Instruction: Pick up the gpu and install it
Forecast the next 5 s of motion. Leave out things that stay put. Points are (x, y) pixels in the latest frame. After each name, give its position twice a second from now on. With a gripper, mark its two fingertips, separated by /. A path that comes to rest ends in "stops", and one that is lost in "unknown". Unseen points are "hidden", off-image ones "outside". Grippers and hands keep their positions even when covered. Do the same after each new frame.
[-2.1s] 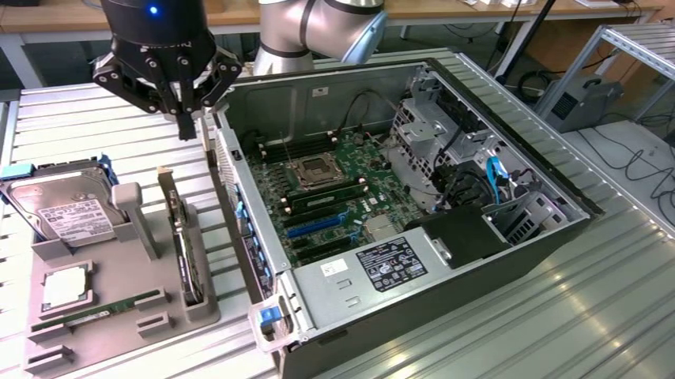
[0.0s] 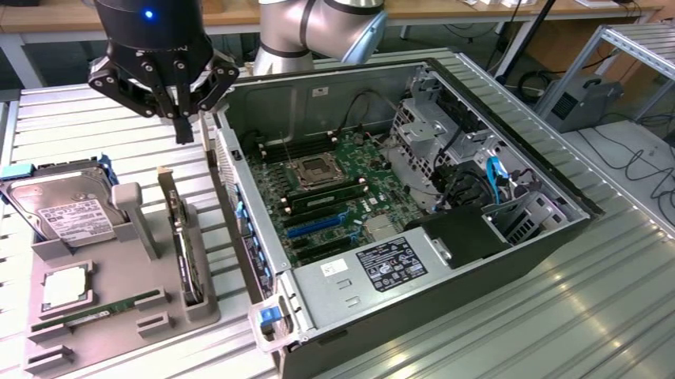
black two-finger robot gripper: (180, 143)/(190, 142) (181, 148)/(191, 147) (183, 156)/(193, 155) (186, 167)/(196, 165) (190, 180)/(200, 178) (191, 185)/(201, 183) (192, 188)/(201, 186) (193, 191)/(201, 189) (188, 191)/(206, 189) (184, 192)/(210, 188) (179, 193)/(214, 188)

